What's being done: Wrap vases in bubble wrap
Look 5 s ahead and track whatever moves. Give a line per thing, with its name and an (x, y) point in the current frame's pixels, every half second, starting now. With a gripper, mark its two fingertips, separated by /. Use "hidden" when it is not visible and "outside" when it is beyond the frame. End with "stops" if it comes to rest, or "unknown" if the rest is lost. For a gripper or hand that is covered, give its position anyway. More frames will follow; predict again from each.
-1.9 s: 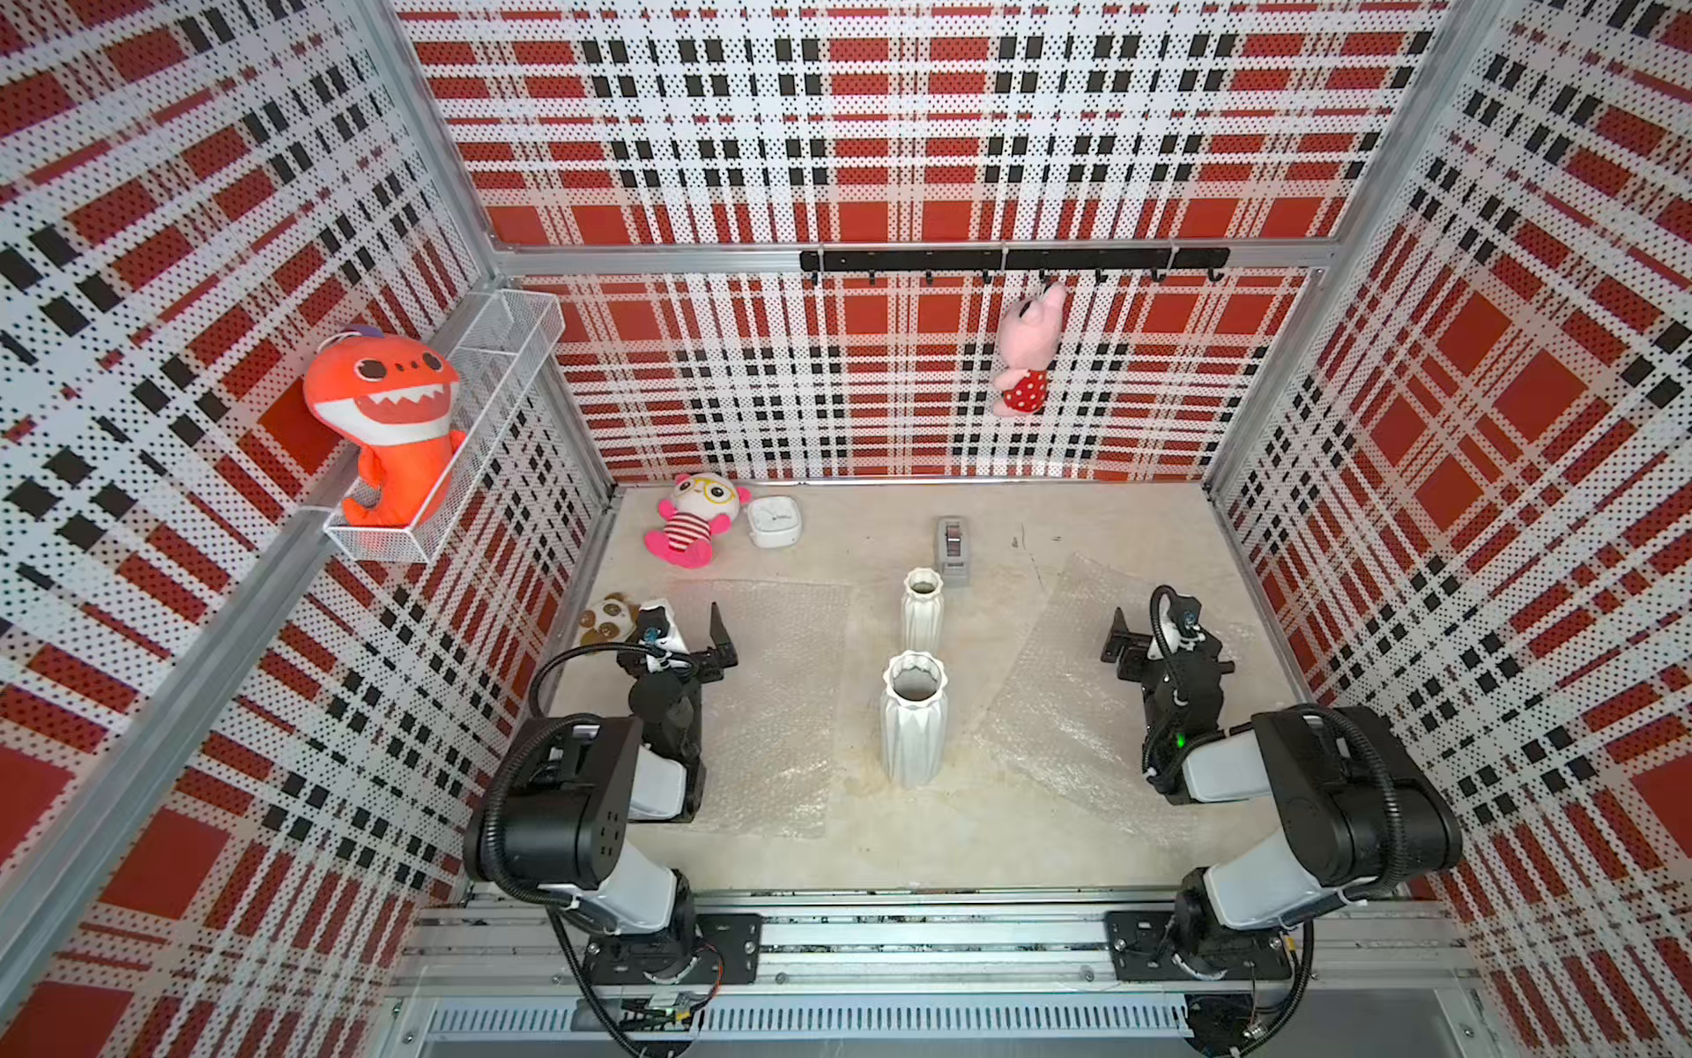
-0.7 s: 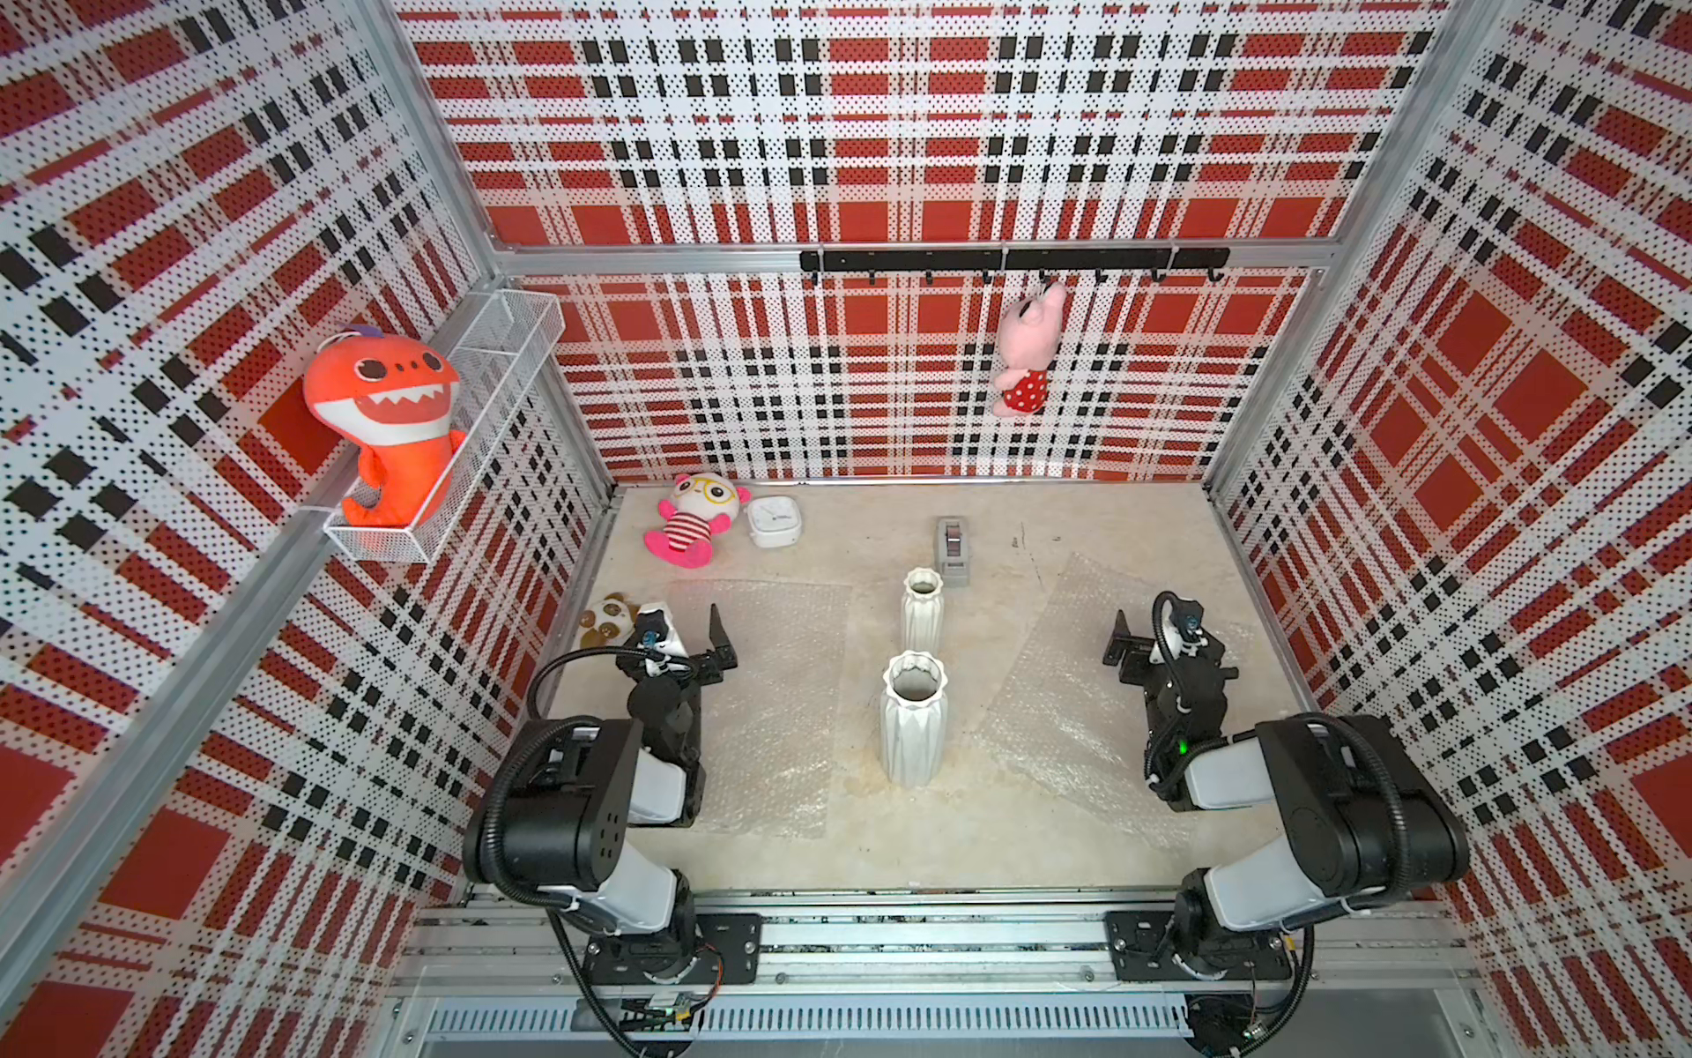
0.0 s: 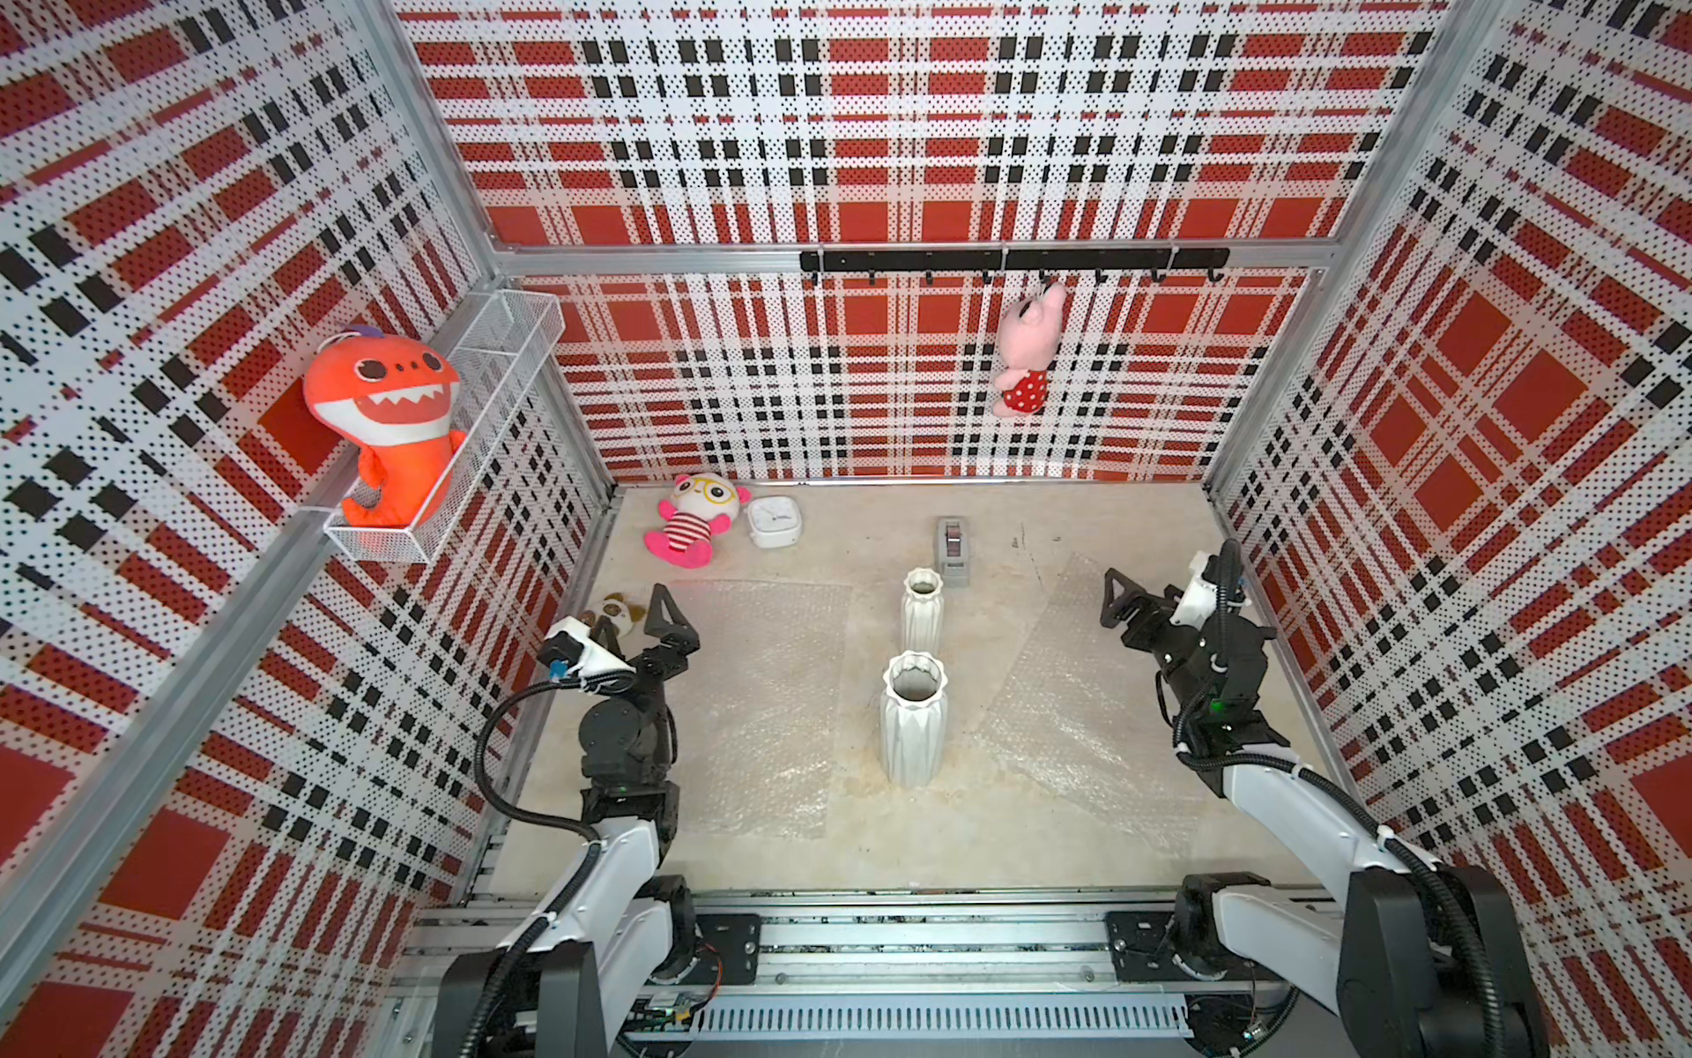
large white ribbed vase: (915, 719) (915, 719) (915, 719) (915, 719) (915, 719) (915, 719) (911, 719) (902, 714) (891, 705) (895, 691) (921, 682)
robot's left gripper: (606, 617)/(662, 587) (764, 626)/(823, 645) (860, 700)/(910, 754) (887, 685)/(941, 739) (908, 671)/(955, 715) (910, 675)/(955, 720) (905, 675)/(951, 720) (892, 667)/(941, 710) (872, 656)/(925, 695) (871, 644)/(925, 677) (900, 624)/(951, 652)
robot's right gripper: (1109, 572)/(1165, 588) (1006, 634)/(1059, 622) (981, 675)/(1026, 653) (976, 675)/(1020, 652) (984, 676)/(1033, 656) (1002, 695)/(1057, 685) (1021, 751)/(1082, 751) (998, 774)/(1059, 776) (930, 729)/(985, 731) (954, 718)/(1002, 691) (931, 738)/(961, 679)

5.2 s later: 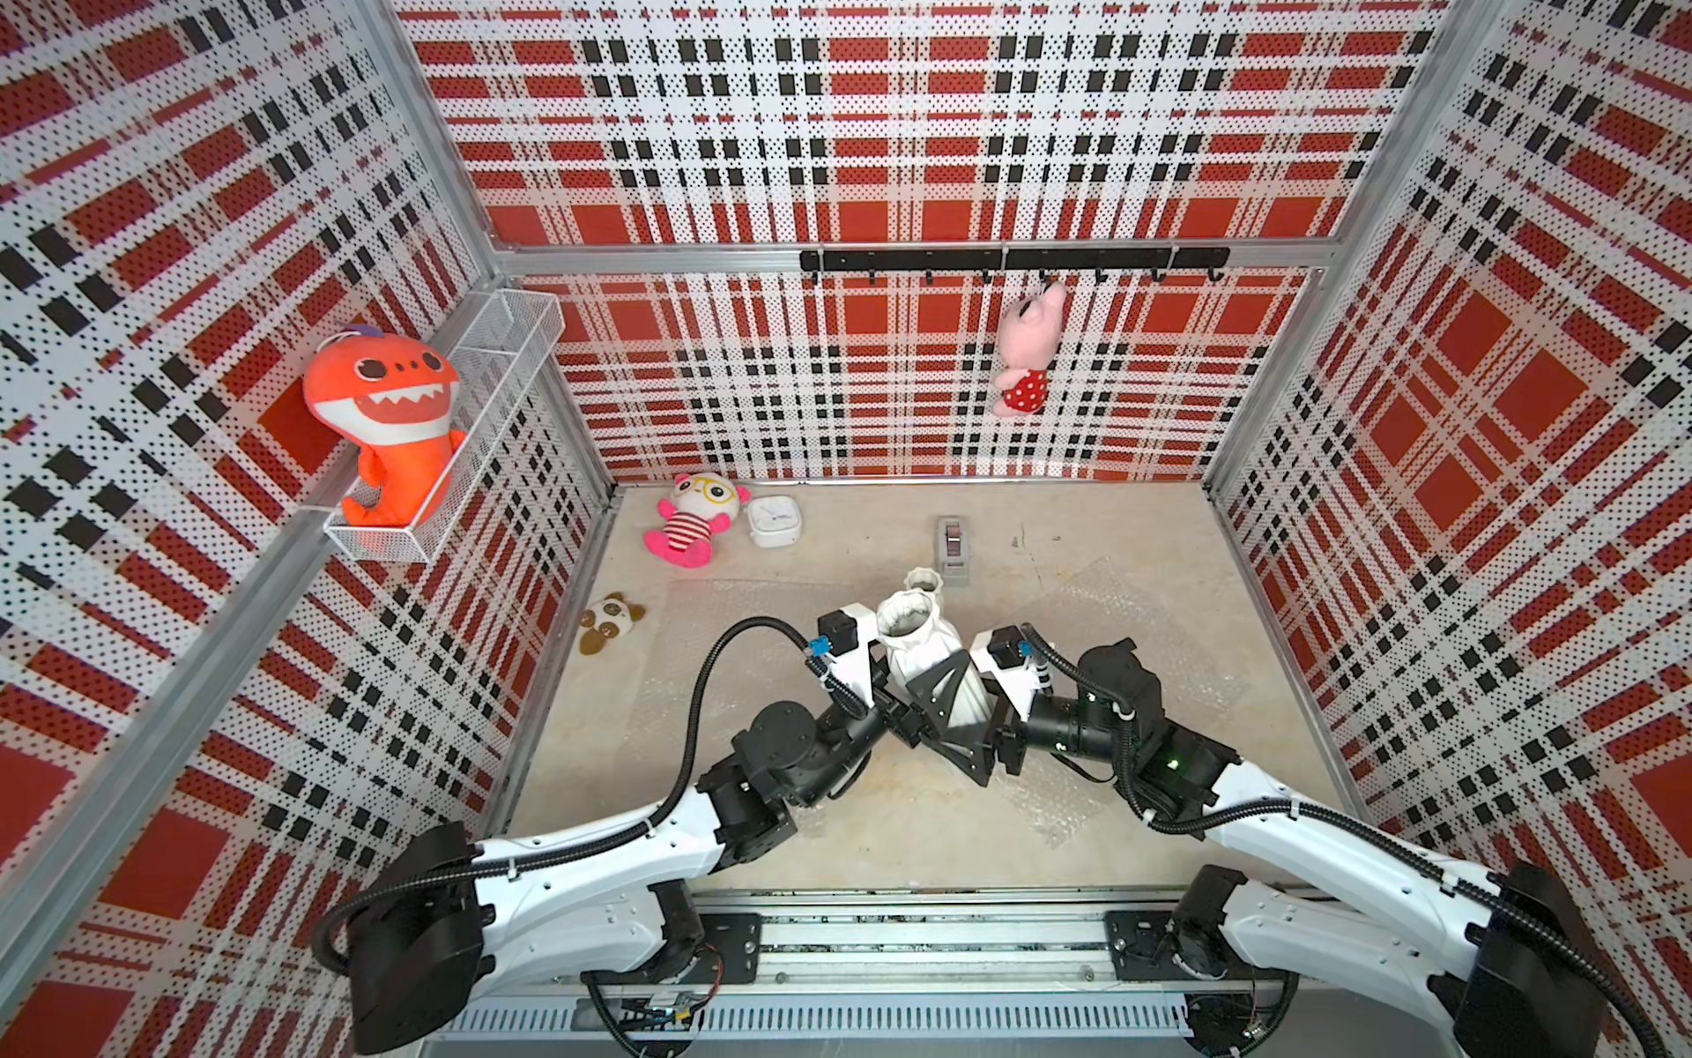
large white ribbed vase: (936, 680) (942, 684) (981, 682) (1047, 687) (1052, 692) stops
robot's left gripper: (917, 626)/(967, 654) (920, 626)/(969, 652) (879, 601)/(928, 631) (841, 623)/(889, 629) (831, 652)/(883, 645) (830, 660)/(882, 650) (828, 661)/(880, 650) (829, 662)/(881, 651) (830, 671)/(880, 658) (829, 685)/(879, 670) (821, 694)/(873, 676)
robot's right gripper: (922, 739)/(948, 675) (923, 726)/(948, 670) (959, 707)/(994, 672) (1015, 704)/(1070, 681) (1023, 720)/(1074, 693) (1033, 716)/(1080, 688) (1031, 727)/(1077, 697) (1031, 700)/(1089, 666) (987, 736)/(1041, 702) (987, 772)/(1020, 752) (980, 765)/(1005, 752)

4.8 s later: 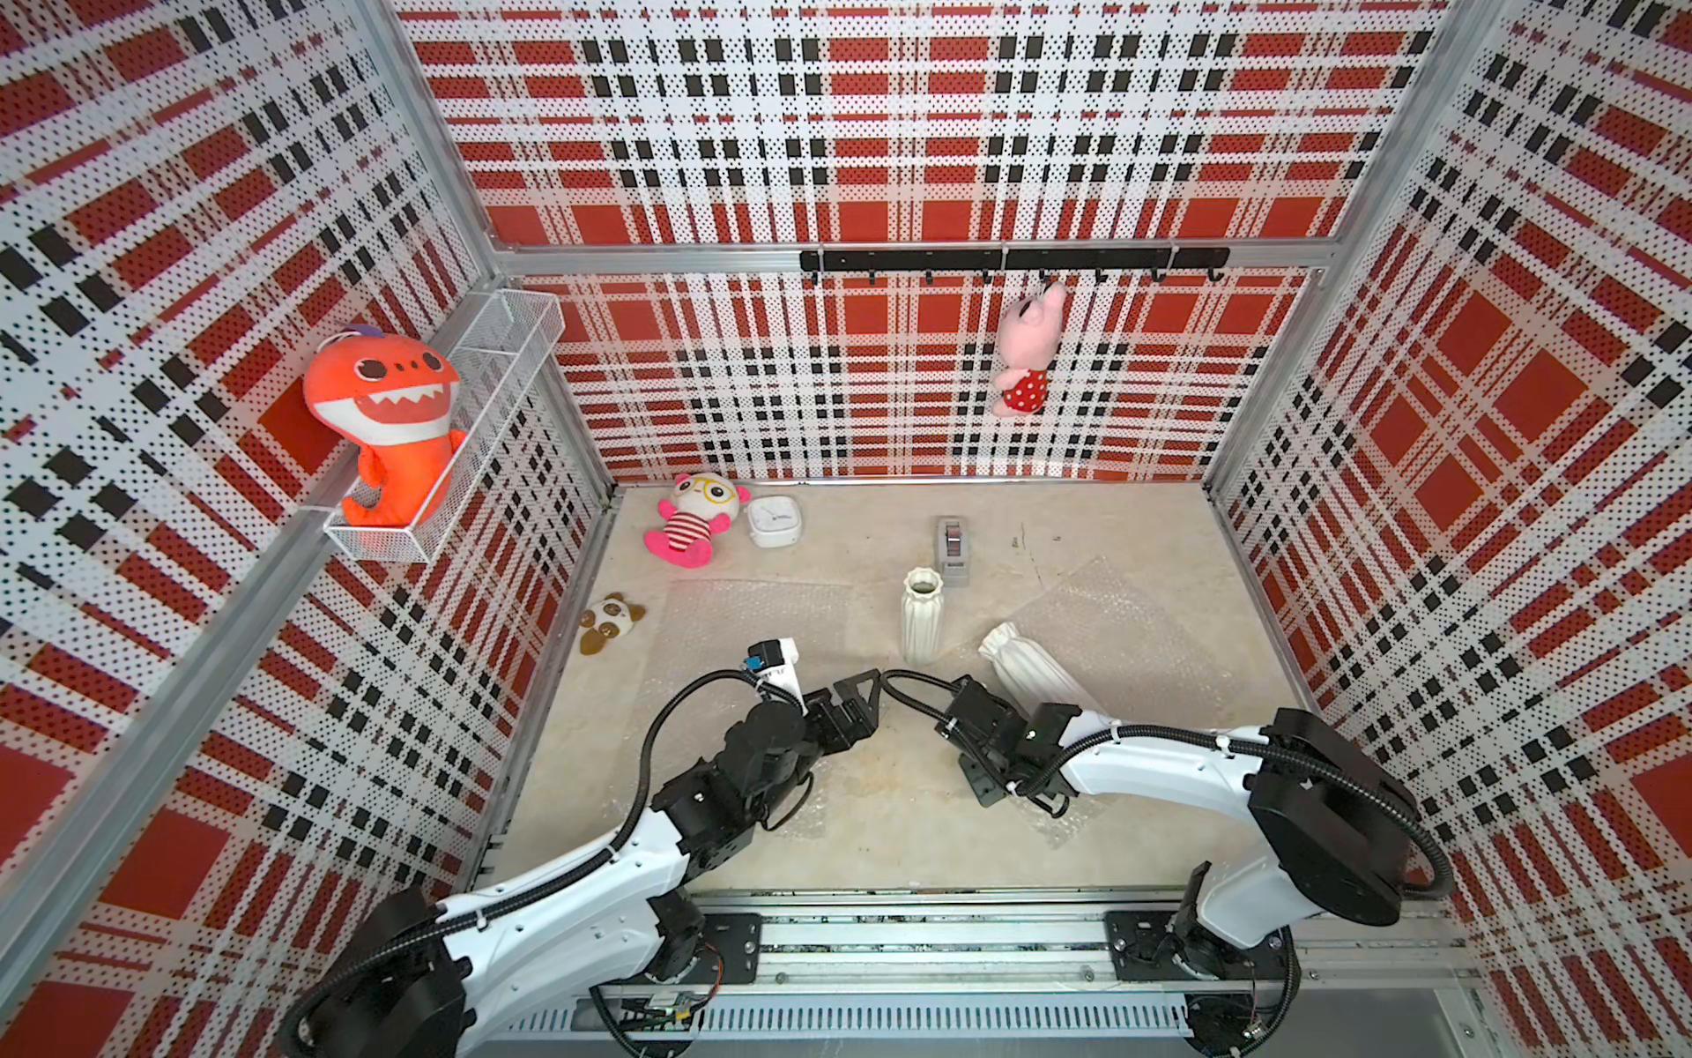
robot's left gripper: (827, 691)/(877, 674) (817, 695)/(869, 675) (819, 696)/(871, 676) (839, 707)/(888, 688) (889, 743)/(934, 724) (985, 751)/(1012, 732) (1020, 728)/(1045, 703) (1026, 713)/(1060, 683) (1027, 703)/(1069, 672) stops
robot's right gripper: (979, 769)/(1008, 753) (982, 757)/(996, 750) (996, 746)/(999, 745) (1003, 730)/(1006, 729) (1017, 715)/(1019, 714) (1040, 698)/(1043, 697) (1058, 682)/(1061, 682) (1073, 667)/(1076, 667) (1078, 666)/(1081, 665) (1086, 658)/(1099, 657) (1096, 650)/(1137, 653)

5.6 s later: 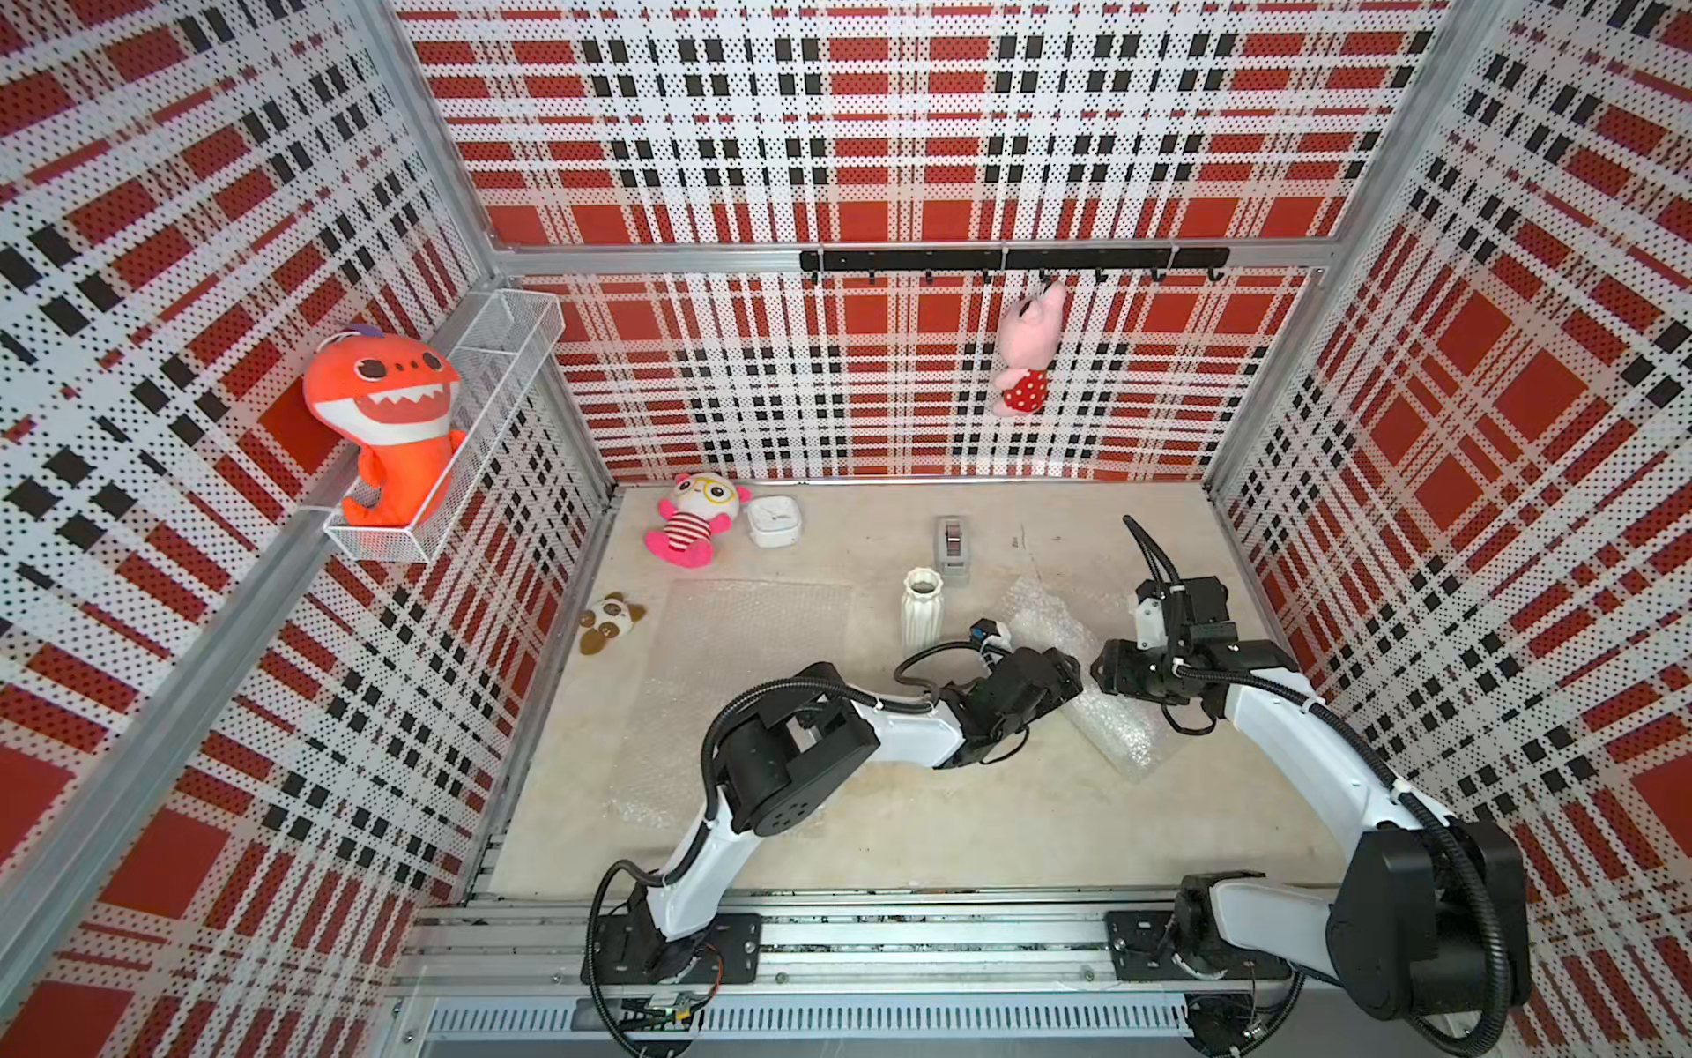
clear bubble wrap sheet: (1121, 669) (1123, 670) (1121, 674) (1116, 679) (1110, 685) (1108, 688) (1110, 688) (1113, 688) (1116, 688) (1119, 690) (1111, 702)
robot's left gripper: (1031, 689)/(1076, 661) (1046, 681)/(1095, 653) (1045, 683)/(1095, 657) (1021, 683)/(1075, 662) (1018, 682)/(1071, 665) (1020, 681)/(1072, 665) (1020, 674)/(1077, 655) (1027, 684)/(1084, 669) (1033, 683)/(1093, 674) (1040, 691)/(1101, 688) (1044, 694)/(1102, 693)
robot's right gripper: (1094, 670)/(1129, 677) (1101, 673)/(1128, 682) (1100, 673)/(1126, 685) (1072, 686)/(1095, 700) (1076, 693)/(1115, 712) (1062, 711)/(1099, 718) (1071, 712)/(1099, 721) (1078, 710)/(1101, 721) (1079, 710)/(1108, 724) (1114, 667)/(1149, 682) (1113, 638)/(1145, 652)

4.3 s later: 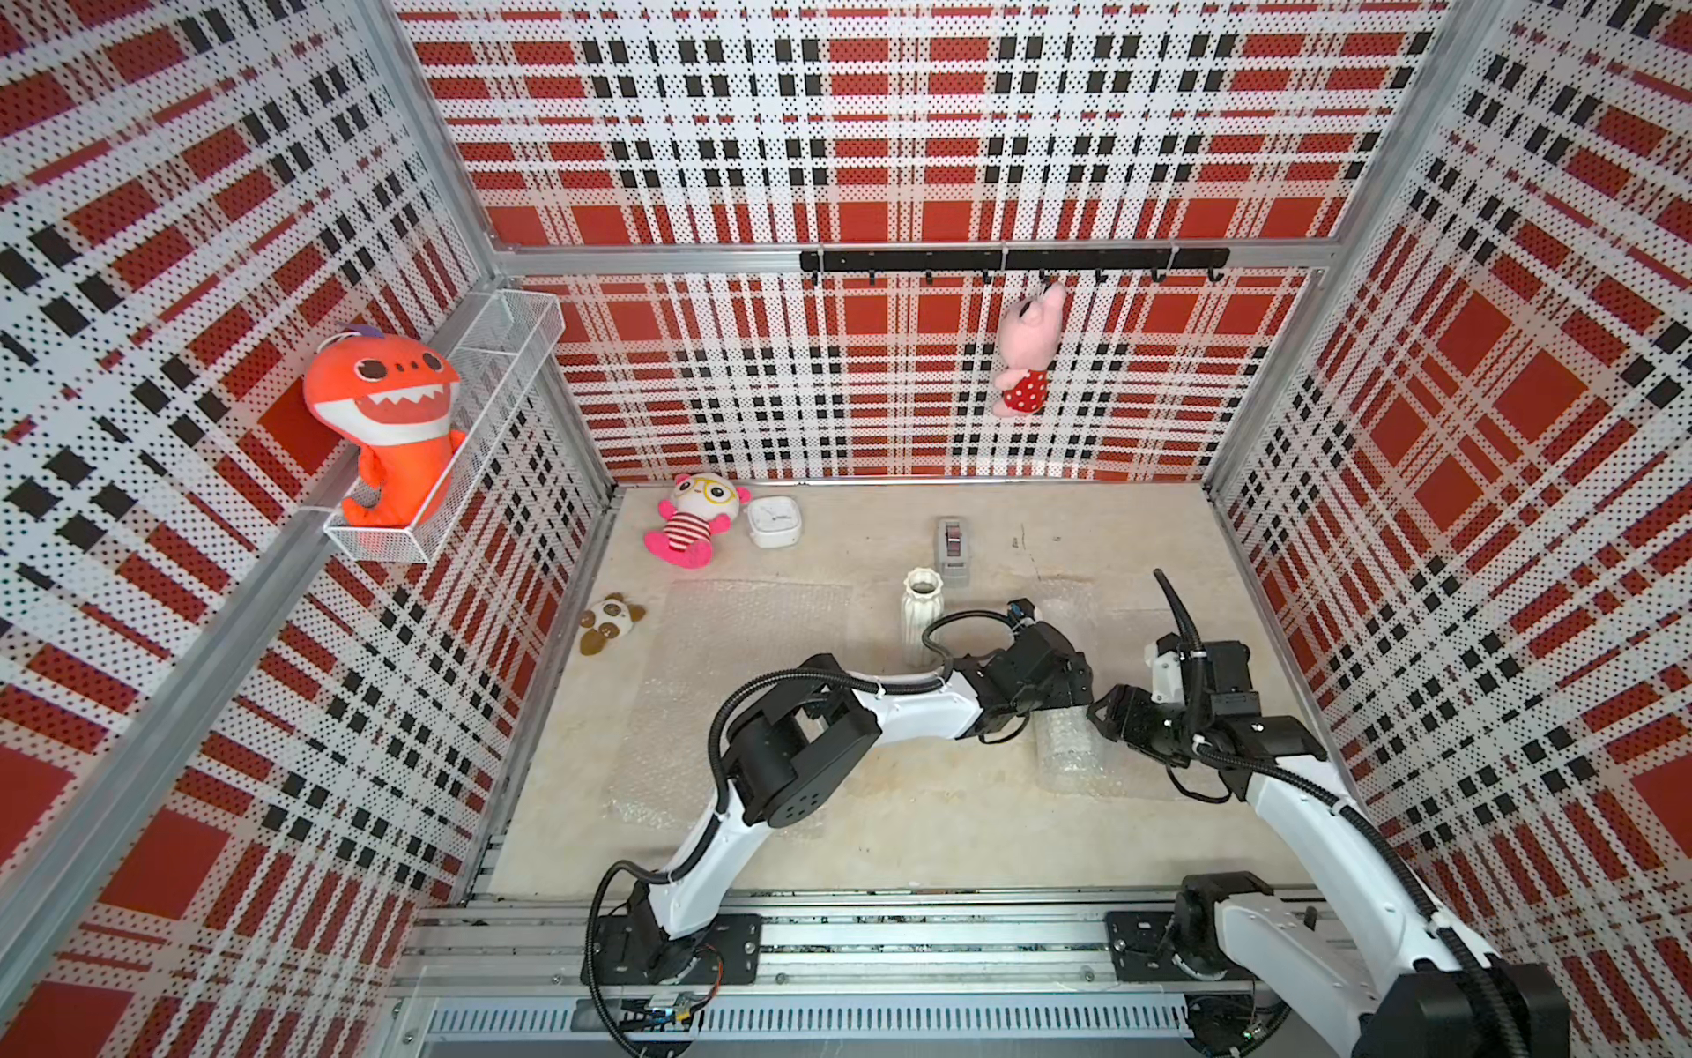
large white ribbed vase: (1065, 690) (1076, 693) (1044, 705) (1018, 714) stops
clear bubble wrap sheet: (1116, 688) (1124, 693) (1091, 716) (1065, 735) stops
robot's left gripper: (1034, 685)/(1094, 679) (1047, 691)/(1105, 689) (1018, 709)/(1076, 712) (991, 721)/(1049, 729) (988, 720)/(1051, 728) (982, 716)/(1049, 724) (977, 731)/(1040, 730) stops
robot's right gripper: (1089, 710)/(1124, 726) (1121, 643)/(1153, 658) (1087, 640)/(1121, 655) (1041, 661)/(1070, 680) (1029, 658)/(1052, 674) (1027, 655)/(1045, 666) (1030, 654)/(1050, 666) (1041, 653)/(1084, 672) (1012, 663)/(1068, 691) (1001, 668)/(1056, 696) (996, 674)/(1040, 696)

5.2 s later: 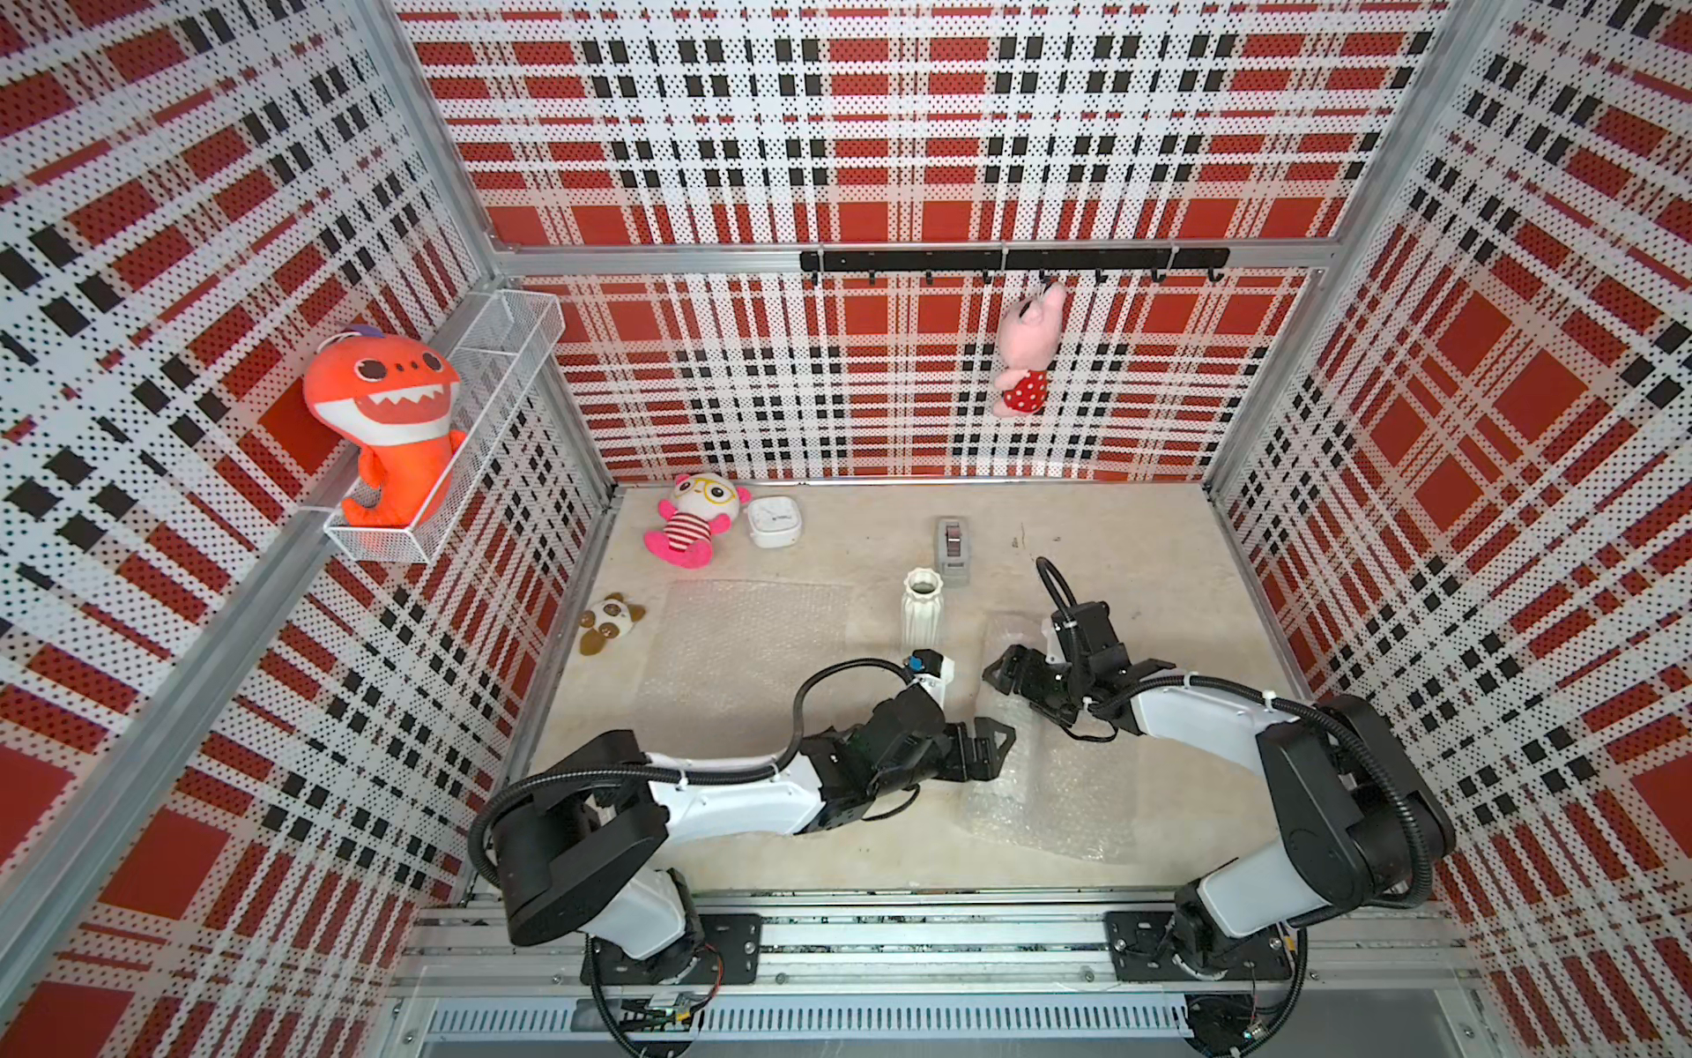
large white ribbed vase: (1002, 722) (984, 727) (984, 727) (986, 727) (986, 727) (986, 727) (969, 729) stops
clear bubble wrap sheet: (1050, 741) (1031, 749) (1031, 749) (1031, 749) (1031, 749) (1031, 749) (1008, 753) stops
robot's left gripper: (955, 730)/(1013, 734) (945, 748)/(1003, 751) (955, 771)/(1018, 779) (954, 768)/(1015, 777) (956, 770)/(1016, 779) (956, 767)/(1020, 779) (933, 760)/(995, 766) (931, 763)/(991, 765) (932, 773)/(992, 779) stops
robot's right gripper: (985, 675)/(1026, 699) (970, 682)/(1004, 709) (971, 679)/(1009, 707) (1016, 655)/(1072, 681) (981, 683)/(1034, 712) (968, 687)/(1008, 712) (954, 689)/(986, 717) (954, 688)/(983, 715) (958, 679)/(998, 707) (1002, 664)/(1054, 690) (959, 689)/(1006, 723)

